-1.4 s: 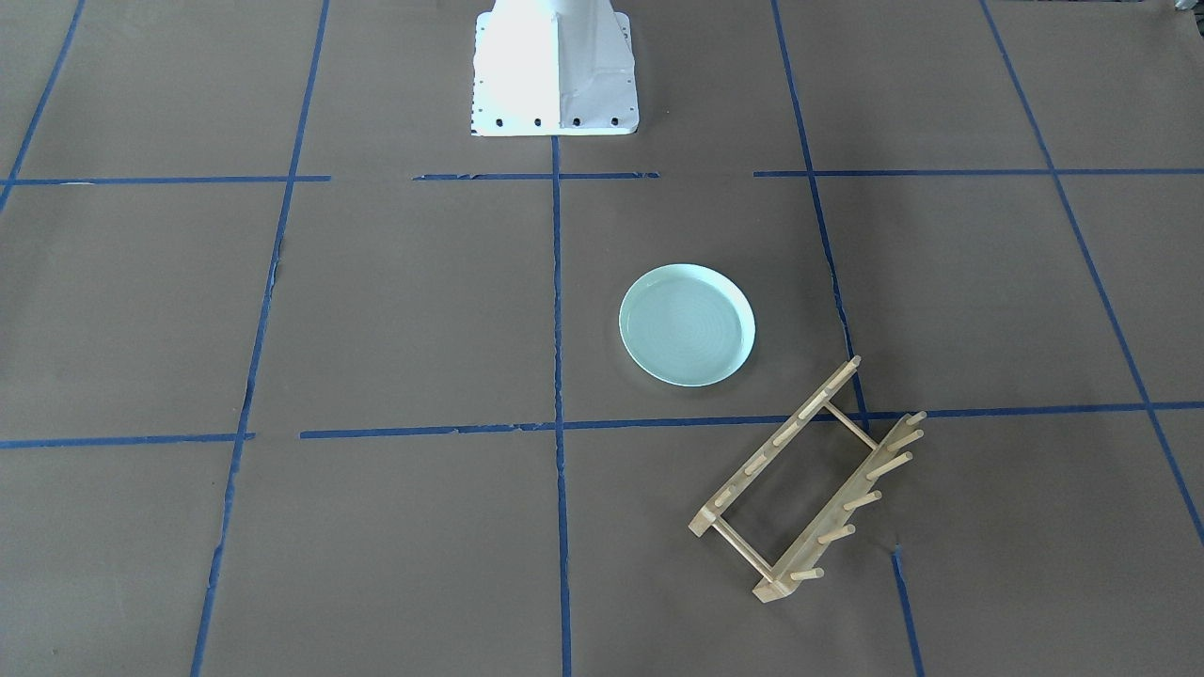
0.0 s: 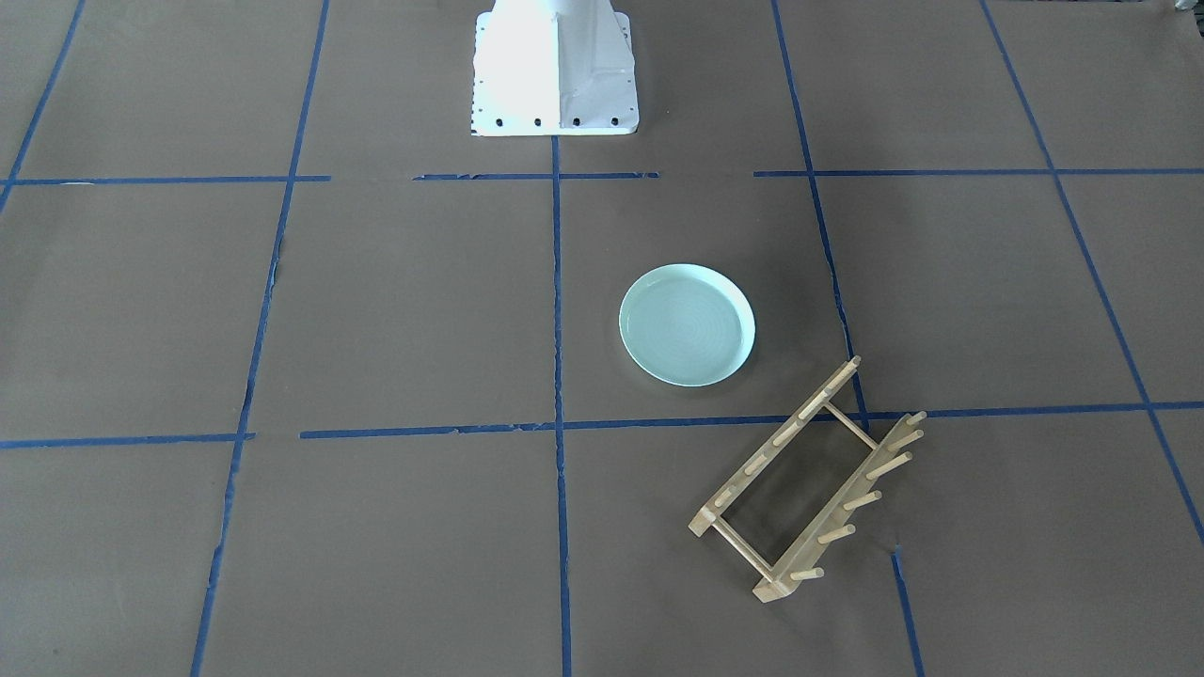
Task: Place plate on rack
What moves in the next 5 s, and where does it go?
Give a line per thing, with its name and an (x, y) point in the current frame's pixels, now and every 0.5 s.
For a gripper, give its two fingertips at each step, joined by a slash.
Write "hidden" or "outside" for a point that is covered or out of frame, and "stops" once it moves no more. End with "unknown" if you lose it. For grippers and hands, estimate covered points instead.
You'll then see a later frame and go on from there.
light green plate: (687, 325) (687, 325) (687, 325) (687, 325) (687, 325) (691, 333) (696, 342) (698, 350) (688, 354) (696, 367) (755, 406)
robot's left gripper: outside (1091, 222)/(1028, 227) (831, 265)/(765, 284) (713, 318)/(649, 337) (672, 332)/(615, 349) (660, 356)/(608, 371) (653, 362)/(613, 373) (635, 369)/(631, 370) (623, 368)/(621, 368) (666, 352)/(665, 352) (759, 387)/(759, 387)

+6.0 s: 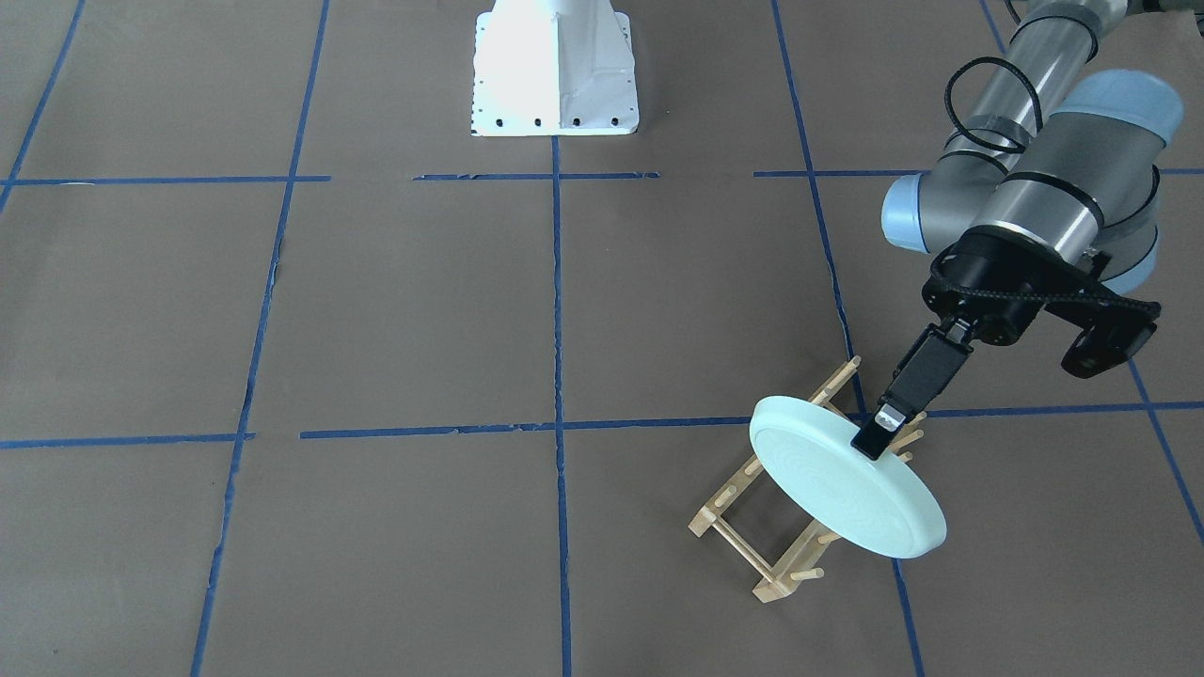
light green plate: (847, 476) (843, 488) (831, 491) (819, 494) (806, 496) (799, 504) (792, 513) stops
robot's left gripper: (861, 451)/(862, 451) (856, 467)/(856, 467) (849, 473)/(849, 473) (827, 483)/(827, 483) (803, 479)/(802, 479) (799, 480)/(798, 480) (809, 484)/(793, 481) (855, 416)/(801, 413) (1016, 356)/(938, 354) outside/(1158, 265) outside

